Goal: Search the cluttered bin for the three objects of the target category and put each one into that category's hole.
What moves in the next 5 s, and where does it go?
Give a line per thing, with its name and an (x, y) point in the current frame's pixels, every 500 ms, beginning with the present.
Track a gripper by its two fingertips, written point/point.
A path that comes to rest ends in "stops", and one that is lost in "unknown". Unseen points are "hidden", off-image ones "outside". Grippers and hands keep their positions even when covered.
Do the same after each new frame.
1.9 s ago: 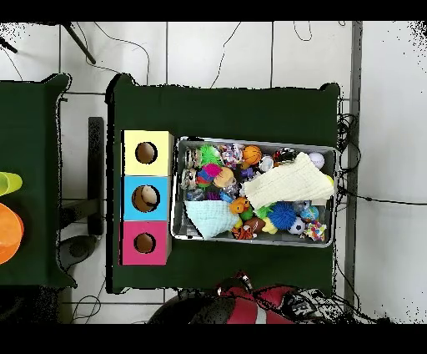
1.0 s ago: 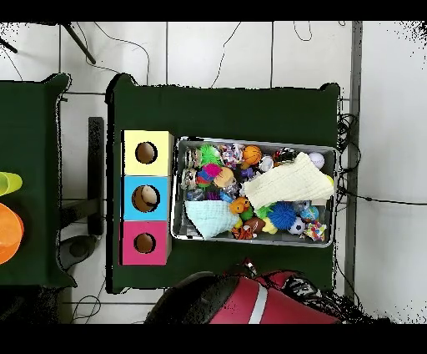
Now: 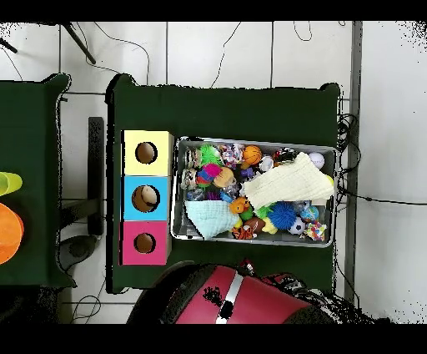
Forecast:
gripper: (234, 264)/(244, 258) (237, 262)/(247, 256) (240, 257)/(250, 252) (241, 263)/(252, 257) (231, 260)/(241, 254) (221, 260)/(232, 254) (225, 259)/(235, 252) (228, 253)/(239, 247) (229, 250)/(240, 244) (232, 249)/(243, 243) (237, 245)/(249, 240)

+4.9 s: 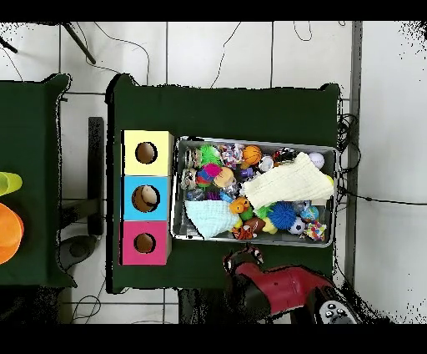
gripper: (236, 247)/(248, 242) (236, 237)/(248, 232) (221, 234)/(232, 227) (219, 233)/(229, 226) (230, 230)/(242, 225) (244, 228)/(256, 223) (229, 234)/(241, 228) (224, 236)/(235, 230) (231, 236)/(242, 230) stops

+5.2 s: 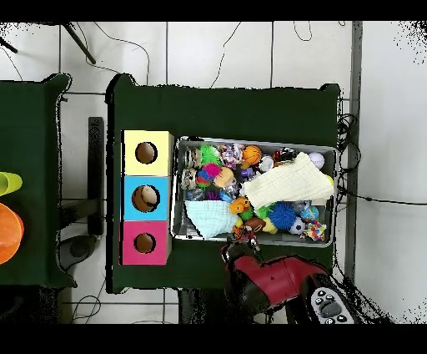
orange tiger-striped toy: (244, 233) (248, 231) (254, 229) (254, 230) (256, 231) (261, 245) (241, 256) (204, 258) (184, 261) (166, 275) (149, 287)
gripper: (233, 236)/(244, 229) (239, 230)/(250, 224) (248, 229)/(258, 223) (251, 226)/(254, 225) (251, 226)/(254, 224) (259, 242)/(263, 240) (247, 258)/(251, 256) (206, 258)/(210, 256) (188, 259)/(191, 256) (172, 275)/(175, 272) (152, 286)/(155, 285)

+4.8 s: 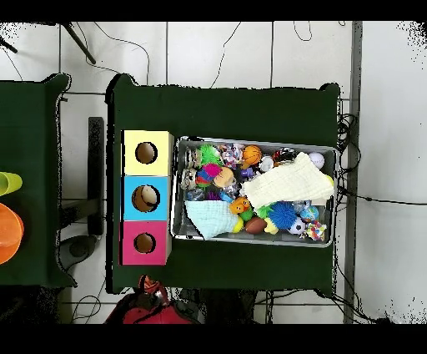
orange tiger-striped toy: (150, 285) (146, 290) (147, 294) (147, 295) (142, 295) (137, 298) (132, 295) (130, 285) (132, 281) (133, 277) (132, 268)
gripper: (155, 285)/(159, 283) (153, 289)/(157, 288) (157, 296)/(160, 294) (152, 296)/(155, 295) (147, 292)/(151, 291) (141, 301)/(145, 300) (136, 295)/(140, 294) (137, 284)/(141, 283) (139, 282)/(142, 281) (140, 279)/(143, 278) (138, 267)/(142, 267)

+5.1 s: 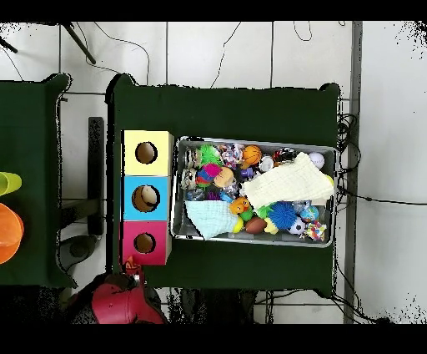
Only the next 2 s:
orange tiger-striped toy: (131, 266) (133, 265) (134, 265) (132, 266) (119, 273)
gripper: (138, 266)/(142, 265) (142, 265)/(146, 264) (143, 265)/(146, 264) (135, 269)/(139, 269) (123, 274)/(128, 274)

